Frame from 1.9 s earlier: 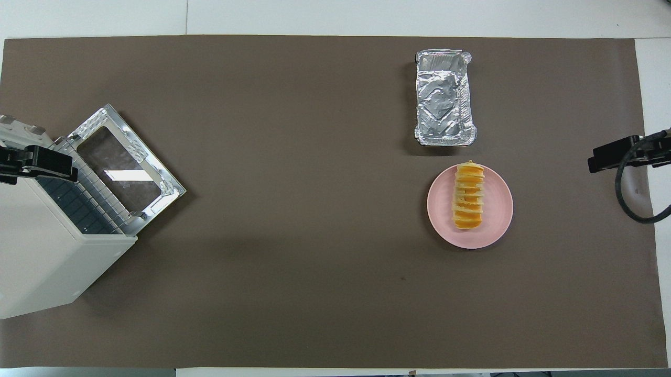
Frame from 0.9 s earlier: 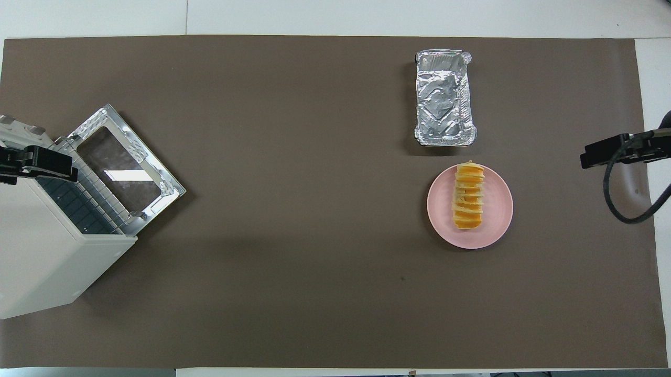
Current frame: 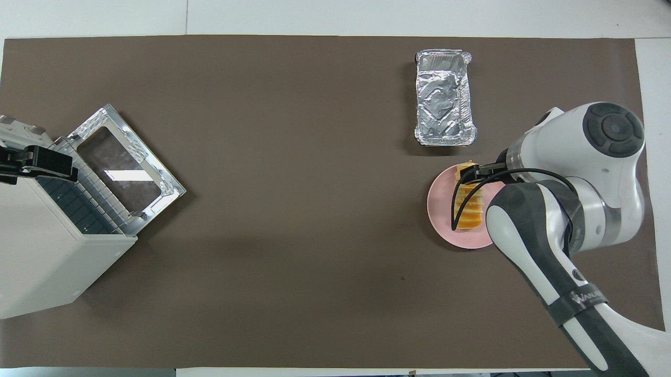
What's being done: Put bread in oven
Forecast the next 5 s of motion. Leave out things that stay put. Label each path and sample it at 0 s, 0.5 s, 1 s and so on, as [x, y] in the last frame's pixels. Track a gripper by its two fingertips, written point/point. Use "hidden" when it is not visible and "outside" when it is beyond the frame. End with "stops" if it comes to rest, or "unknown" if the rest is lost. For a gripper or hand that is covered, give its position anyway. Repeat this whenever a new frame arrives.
yellow ridged bread loaf: [469, 196] [469, 196] [469, 196] [472, 193] [477, 184] [489, 152] [488, 117] [466, 90] [448, 77] [439, 83] [433, 98]
robot's right gripper: [507, 182]/[468, 185] [503, 190]/[465, 196] [499, 191]/[462, 197] [487, 190]/[468, 193] [483, 184]/[479, 184] [497, 149]/[493, 150] [495, 110]/[491, 110] [464, 79]/[460, 80] [449, 74]/[445, 74] [440, 85]/[437, 85] [444, 97]/[430, 100]

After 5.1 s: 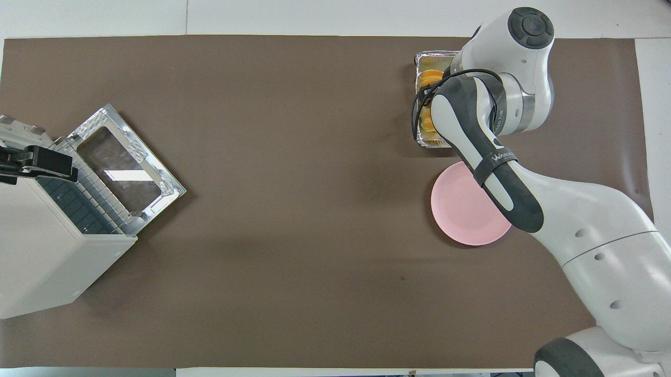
yellow ridged bread loaf: [432, 102] [432, 102] [432, 102] [435, 102] [426, 100] [367, 110] [310, 135] [299, 150] [301, 157] stops
aluminium foil tray: [443, 99] [443, 99] [443, 99] [445, 99] [434, 95] [374, 106] [315, 132] [302, 147] [305, 154] stops
robot's left gripper: [69, 174]/[12, 177] [69, 174]/[12, 177] [70, 174]/[12, 177] [91, 175]/[34, 175] [91, 175]/[34, 175] [90, 175]/[33, 175] [85, 175]/[28, 176] [73, 171]/[17, 174] [80, 170]/[25, 174] [154, 160]/[101, 168] [290, 156]/[246, 164]
robot's right gripper: [448, 96]/[428, 101] [487, 88]/[450, 96] [491, 100]/[457, 104] [476, 109]/[472, 109] [474, 108]/[474, 108] [403, 115]/[403, 115] [339, 145]/[338, 145] [332, 158]/[332, 158] [342, 161]/[323, 162] [402, 129]/[361, 123] [554, 95]/[508, 95]

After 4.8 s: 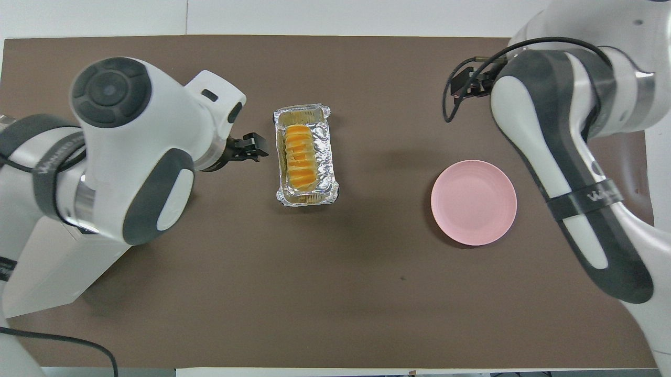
yellow ridged bread loaf: [301, 157] [301, 157] [301, 157] [301, 157] [301, 157] [297, 156] [194, 142] [127, 157] [98, 181] [80, 189] [75, 184]
aluminium foil tray: [305, 155] [305, 155] [305, 155] [305, 155] [305, 155] [302, 154] [197, 138] [126, 152] [98, 176] [83, 183] [76, 178]
robot's left gripper: [247, 154]/[200, 164] [342, 158]/[301, 163] [351, 154]/[314, 158] [350, 158]/[322, 160] [336, 160]/[329, 160] [308, 152]/[307, 152] [222, 122]/[222, 122] [152, 132]/[151, 132] [128, 161]/[127, 161] [107, 167]/[107, 167] [103, 158]/[103, 158]
robot's right gripper: [503, 103]/[458, 99] [628, 101]/[577, 105] outside/[647, 139] outside/[659, 170] outside/[656, 176] outside/[655, 178] stops

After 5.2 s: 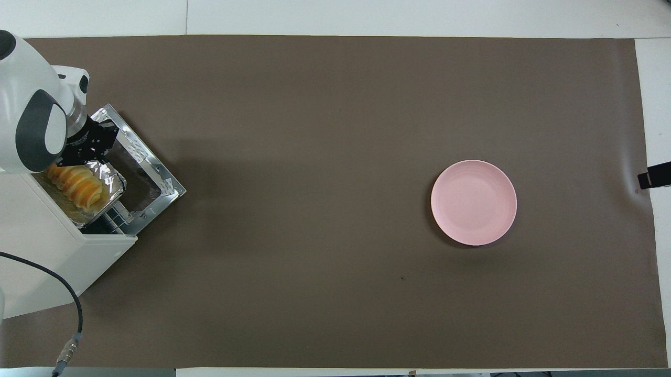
yellow ridged bread loaf: [73, 182] [63, 191] stops
aluminium foil tray: [73, 177] [63, 183] stops
robot's left gripper: [102, 158]/[101, 159] [91, 167]/[90, 167] [85, 171]/[81, 173] [96, 160]/[65, 178] [96, 139]/[54, 162] [68, 123]/[19, 139] [32, 126]/outside [41, 129]/outside [63, 143]/[10, 152] [84, 161]/[31, 166] [89, 165]/[36, 169]

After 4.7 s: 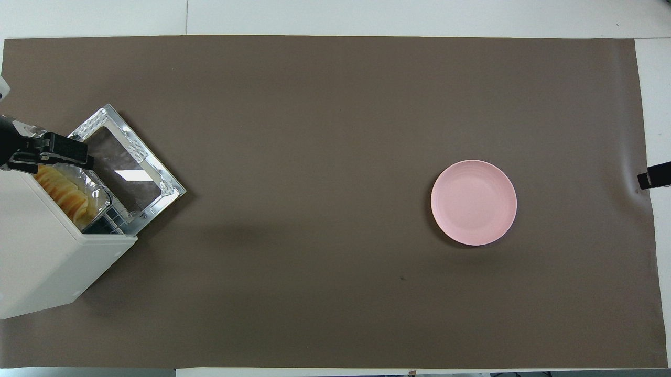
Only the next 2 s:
robot's left gripper: [87, 162]/[34, 167] [88, 168]/[34, 172] [87, 169]/[31, 172] [83, 165]/[26, 168] [79, 170]/[21, 174]

